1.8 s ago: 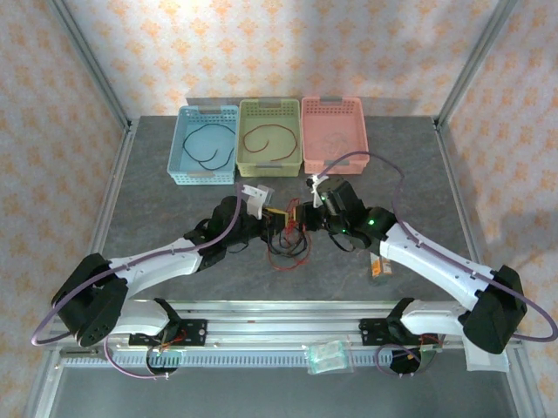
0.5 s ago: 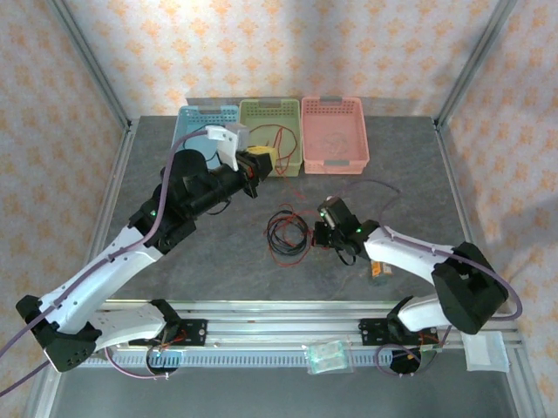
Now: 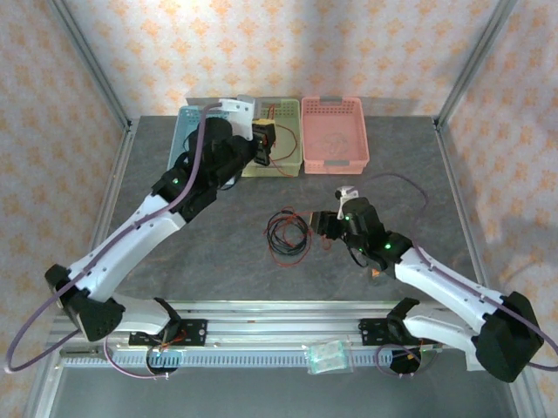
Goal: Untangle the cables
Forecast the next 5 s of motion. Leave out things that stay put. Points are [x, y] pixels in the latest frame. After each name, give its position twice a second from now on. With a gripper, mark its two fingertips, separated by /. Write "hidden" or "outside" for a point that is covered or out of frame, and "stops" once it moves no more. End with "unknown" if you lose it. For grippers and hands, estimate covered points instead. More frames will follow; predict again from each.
red cable: [276, 144] [268, 126] [280, 129] [279, 138] stops
red cable: [305, 227] [305, 227] [305, 227] [305, 227] [305, 227] [305, 227] [305, 227] [305, 227] [306, 225] [308, 217] [317, 202]
robot's left gripper: [272, 122]/[272, 123] [265, 102]/[265, 102] [274, 99]/[274, 99] [269, 121]/[277, 120] [263, 123]/[282, 123] [253, 147]/[274, 147] [254, 195]/[275, 196] [254, 226]/[276, 226] [255, 231]/[280, 231] [264, 230]/[286, 230] [272, 231]/[291, 231]
robot's right gripper: [315, 215]/[329, 215] [313, 197]/[342, 199] [310, 189]/[339, 192] [316, 196]/[344, 200] [321, 204]/[348, 206] [310, 218]/[335, 215] [318, 223]/[331, 223] [318, 225]/[323, 225] [319, 220]/[320, 220] [320, 212]/[320, 212] [331, 198]/[331, 198]

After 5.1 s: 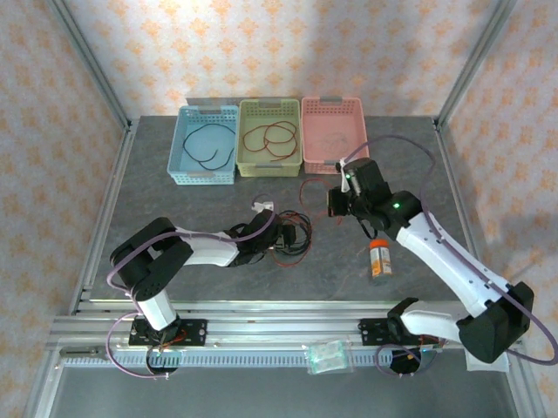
red cable: [318, 199] [326, 180] [330, 172] [318, 164] [294, 154] [275, 140] [275, 143] [277, 146] stops
red cable: [289, 241] [289, 241] [294, 242] [300, 243] stops
black cable: [291, 233] [291, 233] [297, 234] [303, 236] stops
black cable: [291, 233] [291, 233] [297, 234] [303, 236] stops
robot's left gripper: [272, 231]/[291, 231] [273, 231]/[290, 230] [282, 232]/[301, 233] [248, 206]/[268, 203] [239, 191]/[258, 186] [232, 166]/[256, 158] [229, 163]/[253, 154] [230, 164]/[255, 156] [246, 184]/[270, 182] [266, 211]/[289, 215] [275, 234]/[298, 238]
robot's right gripper: [333, 196]/[333, 196] [343, 181]/[343, 181] [352, 175]/[352, 175] [332, 166]/[332, 166] [304, 148]/[304, 148] [282, 129]/[282, 129] [279, 129]/[279, 129] [273, 129]/[277, 129] [285, 134]/[290, 134] [315, 179]/[320, 180] [324, 214]/[329, 216]

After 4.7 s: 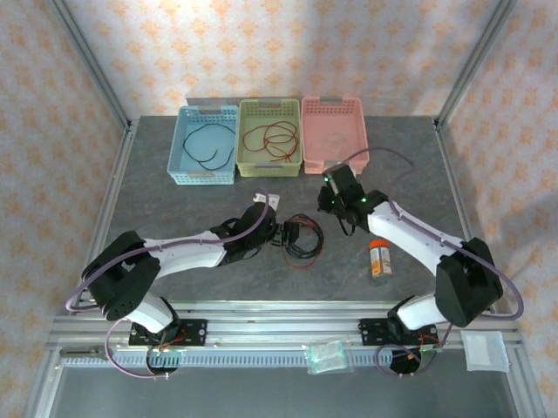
red cable: [300, 243] [300, 242] [301, 241] [302, 239] [303, 238] [303, 226] [303, 207] [304, 183] [306, 151] [310, 130] [314, 123]
black cable: [303, 236] [302, 237] [302, 238] [302, 239] [302, 239] [299, 235] [295, 228] [292, 224] [290, 221] stops
black cable: [303, 236] [302, 237] [302, 238] [302, 239] [302, 239] [299, 235] [295, 228] [292, 224] [290, 221] stops
robot's left gripper: [272, 222]/[295, 226] [276, 236]/[298, 240] [273, 237]/[296, 240] [270, 234]/[294, 237] [269, 230]/[295, 231] [271, 231]/[296, 232] [271, 231]/[295, 232] [271, 231]/[294, 232] [271, 232]/[294, 232] [271, 232]/[294, 232] [265, 235]/[288, 235]
robot's right gripper: [325, 198]/[329, 199] [318, 214]/[326, 218] [309, 220]/[318, 224] [308, 225]/[312, 227] [309, 220]/[309, 220] [309, 203]/[309, 203] [316, 172]/[316, 172] [330, 134]/[330, 134] [339, 98]/[339, 98] [354, 62]/[354, 62] [354, 52]/[354, 52]

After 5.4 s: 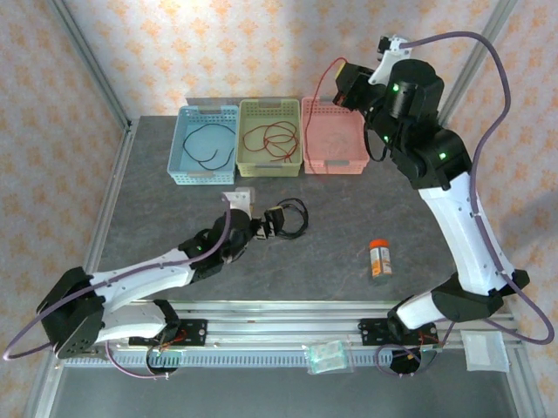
red cable: [317, 118] [309, 129] [310, 129] [304, 141] [303, 153] [283, 148] [270, 121] [270, 122] [272, 132] [274, 141] [272, 142]
robot's left gripper: [252, 208]/[279, 209] [272, 169]/[299, 179] [287, 164]/[310, 173] [301, 165]/[302, 165] [293, 166]/[294, 166] [279, 143]/[279, 143] [266, 108]/[266, 108] [269, 97]/[270, 96] [272, 98]/[272, 98] [263, 130]/[282, 125] [251, 138]/[278, 132]
robot's right gripper: [344, 67]/[344, 67] [327, 82]/[327, 82] [331, 81]/[331, 81] [337, 91]/[337, 91] [348, 129]/[348, 129] [324, 155]/[344, 159] [332, 162]/[354, 166] [332, 185]/[352, 190] [334, 189]/[353, 195] [335, 189]/[353, 196] [336, 194]/[354, 199]

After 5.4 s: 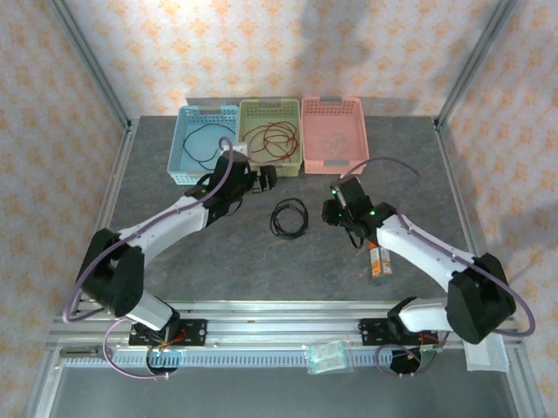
black cable: [289, 219] [289, 219] [289, 219] [290, 219] [291, 218] [292, 218] [292, 217] [292, 215] [287, 210] [284, 208] [281, 208]
robot's left gripper: [245, 173]/[271, 170] [237, 211]/[254, 210] [251, 221]/[266, 221] [260, 218]/[271, 218] [268, 213]/[275, 214] [272, 214]/[277, 214] [274, 213]/[280, 213] [277, 209]/[277, 209] [275, 197]/[276, 197] [275, 188]/[275, 188] [279, 193]/[279, 193]
robot's right gripper: [328, 209]/[339, 210] [304, 214]/[310, 214] [306, 217]/[316, 218] [303, 218]/[312, 219] [308, 218]/[311, 219] [309, 218]/[311, 219] [309, 218]/[311, 219] [309, 218]/[312, 218] [302, 216]/[316, 217] [307, 200]/[328, 200] [302, 197]/[330, 187]

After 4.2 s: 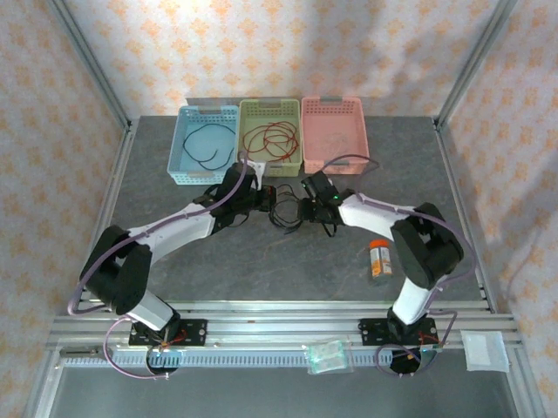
black cable: [285, 207] [283, 208] [281, 208] [282, 210] [283, 211] [285, 212] [285, 212] [286, 212] [289, 204] [295, 181] [275, 157]
robot's left gripper: [275, 192]/[275, 192] [277, 190]/[277, 190] [280, 194]/[280, 194] [281, 196]/[282, 196] [281, 196]/[281, 196] [273, 194]/[285, 201] [282, 199]/[295, 207] [289, 205]/[289, 205] [292, 191]/[292, 191] [290, 169]/[290, 169] [276, 126]/[277, 126]
robot's right gripper: [304, 212]/[319, 213] [308, 193]/[332, 192] [299, 199]/[326, 185] [290, 203]/[304, 192] [287, 193]/[291, 190] [290, 192]/[290, 192] [293, 193]/[293, 193] [293, 191]/[294, 191] [289, 195]/[298, 191] [290, 202]/[299, 200] [294, 208]/[303, 206]

